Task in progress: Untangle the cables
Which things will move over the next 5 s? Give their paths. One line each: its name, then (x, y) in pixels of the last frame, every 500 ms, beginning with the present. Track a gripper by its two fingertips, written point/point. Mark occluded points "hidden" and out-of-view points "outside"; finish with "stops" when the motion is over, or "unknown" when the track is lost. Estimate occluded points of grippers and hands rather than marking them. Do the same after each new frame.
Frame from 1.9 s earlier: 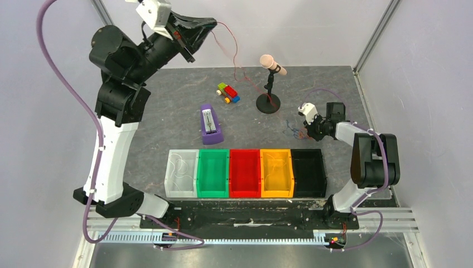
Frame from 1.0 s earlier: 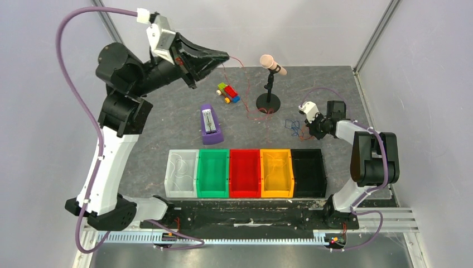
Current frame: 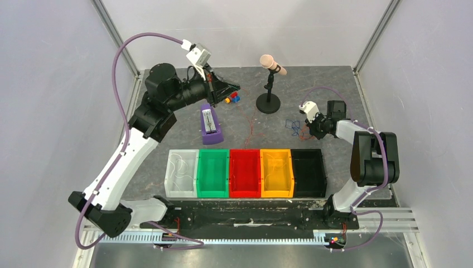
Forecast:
red cable: (250, 133) (252, 133) (247, 165) (247, 171) (246, 175) stops
blue cable: (293, 127) (293, 127) (293, 127) (293, 127) (293, 127) (293, 127) (293, 127) (293, 127) (292, 125) (291, 116) (283, 120)
orange cable: (305, 133) (305, 133) (305, 133) (305, 133) (305, 133) (305, 133) (305, 133) (305, 133) (304, 132) (301, 120) (294, 121)
robot's left gripper: (240, 86)/(240, 86) (244, 98)/(244, 98) (239, 135)/(239, 135) (244, 146)/(244, 146) (249, 156)/(249, 156) (244, 159)/(244, 159) (248, 154)/(250, 157) (248, 152)/(253, 162) (242, 161)/(246, 170) (243, 122)/(250, 134) (253, 124)/(254, 136)
robot's right gripper: (312, 133)/(312, 132) (312, 133)/(312, 132) (311, 133)/(312, 132) (311, 133)/(312, 132) (312, 133)/(312, 132) (312, 133)/(312, 132) (311, 133)/(312, 132) (311, 133)/(312, 132) (311, 133)/(311, 133) (305, 120)/(306, 119) (296, 118)/(296, 118)

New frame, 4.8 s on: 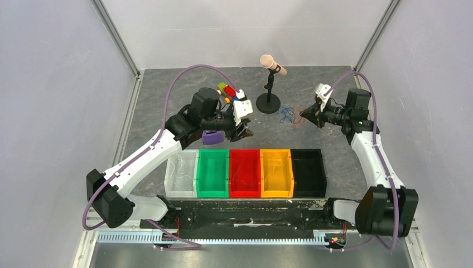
blue cable: (286, 115) (276, 130) (267, 138) (260, 126) (255, 124) (243, 129) (226, 134) (220, 147) (215, 160) (213, 168) (213, 171)
orange cable: (297, 117) (286, 129) (279, 134) (290, 117) (302, 107) (317, 99) (333, 95) (331, 97) (330, 98) (329, 99) (328, 102)
robot's left gripper: (251, 122)/(254, 133) (260, 127)/(259, 142) (258, 141)/(258, 141) (226, 137)/(226, 137) (220, 139)/(220, 139) (217, 141)/(217, 141) (218, 128)/(218, 128) (206, 127)/(206, 127) (208, 154)/(208, 154) (208, 160)/(208, 160) (211, 166)/(211, 166)
robot's right gripper: (300, 113)/(300, 113) (284, 130)/(284, 130) (281, 129)/(281, 128) (300, 108)/(300, 107) (316, 95)/(317, 94) (329, 86)/(330, 86) (345, 84)/(346, 84) (343, 86)/(343, 85) (341, 86)/(342, 85) (341, 87)/(341, 87) (340, 89)/(340, 89)

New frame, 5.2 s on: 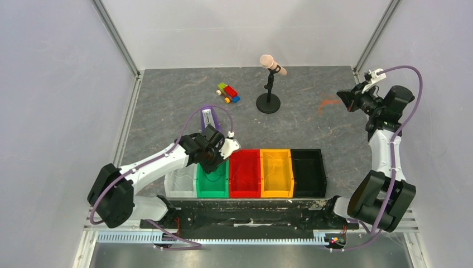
orange cable: (327, 104) (303, 122) (282, 136) (274, 142) (276, 133) (262, 137) (271, 131) (274, 126) (275, 117) (272, 115) (277, 113)
robot's left gripper: (213, 167)/(214, 169) (215, 150)/(222, 164) (257, 136)/(262, 148) (268, 136)/(271, 139) (254, 133)/(254, 133) (237, 136)/(237, 136) (259, 114)/(259, 114) (272, 100)/(272, 100) (267, 91)/(267, 91) (243, 81)/(243, 81) (259, 120)/(259, 120)
robot's right gripper: (338, 92)/(339, 92) (314, 107)/(315, 107) (284, 122)/(284, 122) (275, 125)/(275, 125) (284, 116)/(285, 116) (313, 100)/(313, 99) (306, 123)/(316, 108) (275, 127)/(281, 112) (258, 130)/(262, 116) (265, 121)/(266, 120) (263, 103)/(263, 102)

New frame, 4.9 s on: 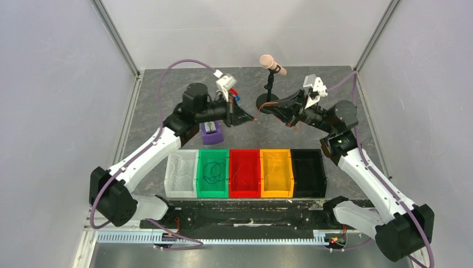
orange cable: (276, 113) (282, 113) (316, 125) (322, 164) (314, 167) (312, 164) (307, 165) (306, 165) (305, 166) stops
robot's left gripper: (253, 117)/(253, 117) (278, 120)/(278, 120) (236, 114)/(245, 120) (235, 117)/(244, 124) (235, 119)/(244, 124) (235, 120)/(244, 126) (235, 120)/(243, 126) (234, 122)/(243, 128) (233, 124)/(241, 129) (230, 127)/(240, 134) (218, 128)/(228, 138)
robot's right gripper: (264, 104)/(264, 104) (267, 98)/(267, 97) (308, 112)/(309, 112) (309, 153)/(309, 153) (300, 152)/(300, 152) (296, 148)/(305, 144) (305, 150)/(310, 146) (307, 158)/(310, 155) (305, 166)/(305, 166) (303, 168)/(306, 163) (297, 151)/(310, 132)

